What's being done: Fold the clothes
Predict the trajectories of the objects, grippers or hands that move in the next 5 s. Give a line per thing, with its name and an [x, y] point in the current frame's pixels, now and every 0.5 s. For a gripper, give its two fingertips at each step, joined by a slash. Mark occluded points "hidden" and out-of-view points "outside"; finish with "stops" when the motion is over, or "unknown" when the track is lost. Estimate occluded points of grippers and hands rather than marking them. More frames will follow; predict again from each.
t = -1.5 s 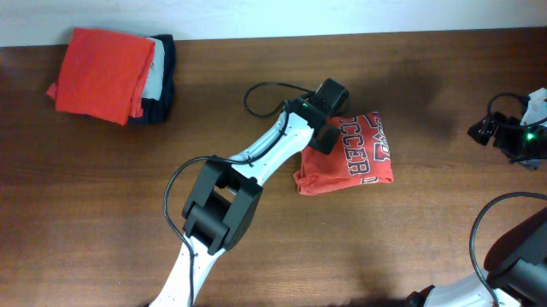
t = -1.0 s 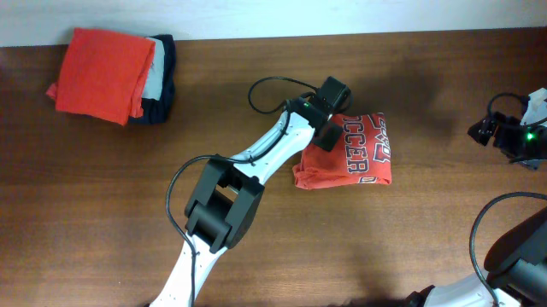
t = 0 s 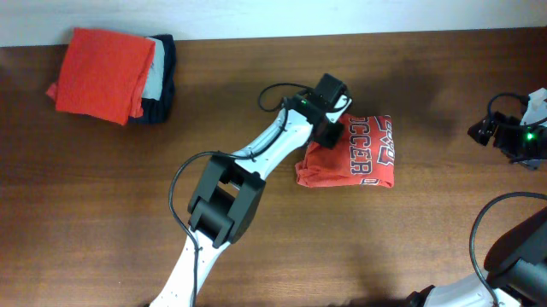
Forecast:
folded red soccer T-shirt: [348, 151] [338, 153] [327, 156] [275, 107] [209, 70] [135, 41] [109, 51] [114, 48] [127, 41] [117, 51] [110, 55]
robot's left gripper: [325, 134]/[331, 137] [322, 142]/[326, 143] [312, 127]/[316, 130] [285, 91]/[291, 94] [211, 27]/[218, 29] [101, 8]/[108, 5] [78, 29]/[82, 25] outside [106, 6]/[111, 2] [82, 45]/[86, 41] [70, 71]/[95, 51]

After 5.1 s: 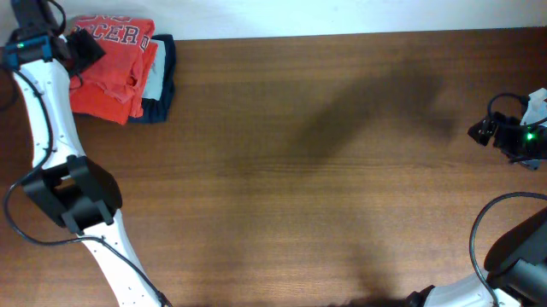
robot's left gripper: [66, 77]/[95, 54] [54, 29]/[54, 29] [66, 55]/[66, 55] [77, 79]/[77, 79] [108, 48]/[108, 48] [130, 79]/[130, 79] [135, 31]/[166, 18] [141, 32]/[175, 20] stops
robot's right gripper: [469, 131]/[502, 148] [469, 131]/[502, 148] [469, 131]/[502, 148] [469, 131]/[502, 148] [469, 131]/[502, 149] [469, 131]/[502, 149] [469, 131]/[502, 149] [469, 131]/[502, 149] [468, 131]/[501, 148] [411, 106]/[456, 100] [386, 168]/[442, 131]

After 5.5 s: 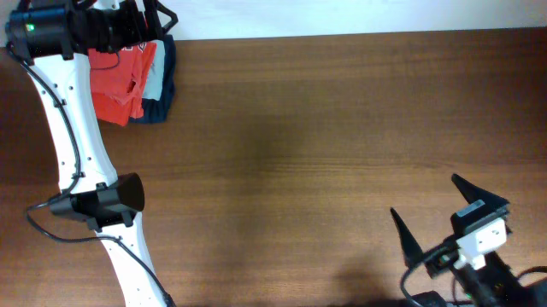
robot's left gripper: [140, 33]/[174, 20] [140, 33]/[174, 20] [140, 33]/[174, 20] [140, 33]/[174, 20] [140, 33]/[174, 20] [166, 47]/[205, 38] [183, 195]/[221, 190] [192, 252]/[227, 246] [168, 180]/[208, 182] [162, 201]/[202, 199] [149, 199]/[194, 200]
robot's right gripper: [391, 205]/[448, 173] [372, 190]/[421, 170] [371, 187]/[414, 178] [370, 190]/[413, 182] stops

